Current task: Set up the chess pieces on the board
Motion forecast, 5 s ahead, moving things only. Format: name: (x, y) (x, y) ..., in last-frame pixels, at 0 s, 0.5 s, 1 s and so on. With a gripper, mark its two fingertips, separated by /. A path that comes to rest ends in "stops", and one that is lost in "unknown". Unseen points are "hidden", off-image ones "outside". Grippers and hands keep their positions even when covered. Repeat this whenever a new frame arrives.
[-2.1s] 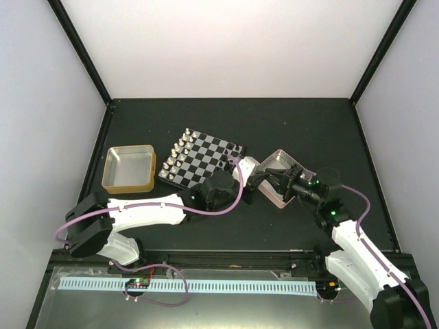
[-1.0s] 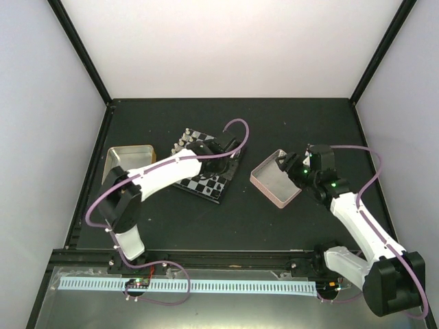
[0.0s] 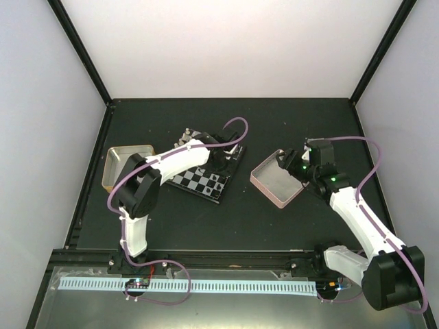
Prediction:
left gripper: (224, 165)/(229, 167) (224, 165)/(229, 167) (224, 165)/(229, 167) (224, 165)/(230, 167) (206, 149)/(205, 162) (189, 153)/(187, 169) stops
right gripper: (276, 155)/(281, 166) (276, 155)/(280, 166) (274, 156)/(279, 167) (272, 157)/(277, 169) (238, 146)/(236, 157) (230, 151)/(229, 160) (228, 151)/(227, 160) (228, 150)/(226, 160) (229, 149)/(228, 158) (246, 148)/(246, 156) (281, 164)/(284, 171)

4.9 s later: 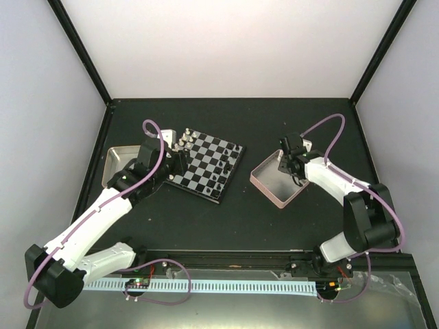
black chess pawn: (291, 172) hidden hidden (257, 156) (243, 164) (227, 170) (230, 165) (234, 159) (228, 145) (225, 144) (223, 145)
left gripper: (189, 154)/(186, 171) (191, 154)/(188, 171) (194, 155)/(190, 171) (206, 157)/(202, 172) (222, 159)/(218, 171) (228, 164)/(226, 170) (227, 159)/(225, 164) (226, 152)/(224, 156) (222, 141)/(221, 146) stops
right gripper: (281, 164)/(284, 171) (282, 166)/(286, 172) (282, 167)/(286, 173) (269, 161)/(272, 165) (243, 162)/(243, 166) (227, 168)/(227, 172) (231, 163)/(231, 166) (235, 158)/(235, 160) (229, 144)/(229, 146) (226, 142)/(226, 146) (224, 143)/(224, 146)

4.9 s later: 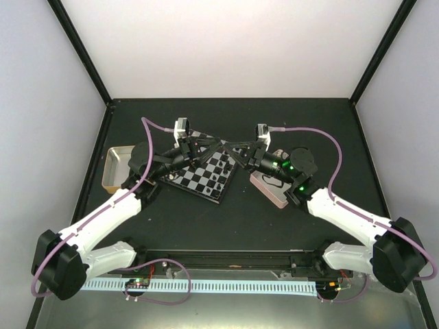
black chess pawn: (223, 145) (224, 139) (233, 158) hidden hidden hidden hidden hidden hidden hidden (224, 158)
left gripper: (221, 140)/(220, 145) (213, 151)/(209, 158) (194, 158)/(187, 179) stops
right gripper: (224, 144)/(224, 147) (224, 138)/(225, 141) (233, 155)/(234, 160) (228, 158)/(229, 162) (226, 156)/(228, 160) (225, 156)/(227, 159) (225, 156)/(227, 160) (224, 155)/(226, 158) stops

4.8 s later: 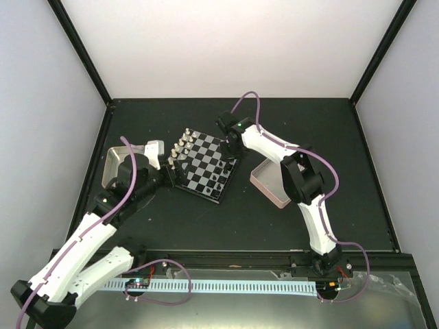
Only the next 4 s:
left gripper: (191, 160)/(185, 182) (191, 160)/(185, 182) (191, 160)/(185, 182) (191, 160)/(185, 182) (191, 160)/(185, 182) (191, 160)/(184, 182) (189, 159)/(183, 181) (177, 162)/(171, 185) (165, 164)/(158, 188)
right gripper: (222, 155)/(226, 158) (222, 150)/(227, 155) (225, 148)/(230, 152) (222, 154)/(227, 159) (222, 155)/(226, 159) (222, 155)/(226, 159) (222, 148)/(228, 153) (263, 154)/(264, 169) (305, 160)/(300, 185)

